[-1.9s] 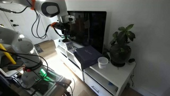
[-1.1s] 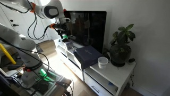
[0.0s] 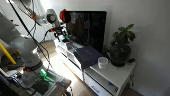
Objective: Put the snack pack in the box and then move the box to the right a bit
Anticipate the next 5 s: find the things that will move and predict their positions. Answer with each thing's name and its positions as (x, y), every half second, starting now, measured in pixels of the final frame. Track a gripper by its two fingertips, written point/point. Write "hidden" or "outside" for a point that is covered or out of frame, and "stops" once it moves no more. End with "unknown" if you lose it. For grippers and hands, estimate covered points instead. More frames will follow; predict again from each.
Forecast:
small snack pack: (74, 50) (74, 50) (74, 50) (74, 50) (74, 50) (74, 50) (74, 50) (74, 50) (74, 50) (73, 49) (70, 47)
gripper: (66, 39)/(60, 40) (67, 39)/(61, 41) (71, 40)/(65, 42) (72, 43)/(67, 45) (73, 45)/(68, 46) (74, 45)/(69, 46) (75, 46)/(70, 47) (74, 47)/(71, 47) (73, 47)/(72, 47) (71, 46)/(71, 46) (70, 44)/(70, 44)

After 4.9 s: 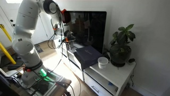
small snack pack: (71, 48) (67, 44) (66, 42) (66, 41) (67, 41) (67, 42) (67, 42) (67, 42) stops
gripper: (70, 45)/(70, 45) (67, 41)/(67, 41) (65, 37)/(65, 37) (63, 38)/(63, 38) (62, 38)/(62, 38) (62, 38)/(62, 38) (63, 37)/(63, 38) (64, 38)/(63, 39) (65, 37)/(62, 40) (64, 38)/(59, 41) (65, 38)/(60, 40)

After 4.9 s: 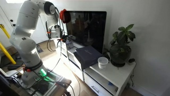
gripper: (64, 38)/(60, 41) (67, 38)/(63, 39) (67, 39)/(62, 40) (68, 41)/(64, 41) (67, 42)/(63, 40) (68, 43)/(65, 41) (69, 43)/(65, 42) (69, 44)/(65, 42) (69, 45)/(66, 43) (70, 44)/(68, 44) (71, 45)/(71, 44)

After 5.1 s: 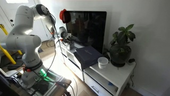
small open white and purple box: (69, 45) (70, 45) (72, 46) (73, 46) stops
gripper: (71, 45)/(71, 45) (71, 45)/(71, 45) (74, 45)/(73, 44) (75, 45)/(74, 45) (75, 46)/(75, 46) (76, 47)/(75, 47) (76, 47)/(75, 46) (76, 43)/(74, 41) (74, 39)/(72, 38) (72, 36)/(70, 35) (71, 34)/(68, 33)

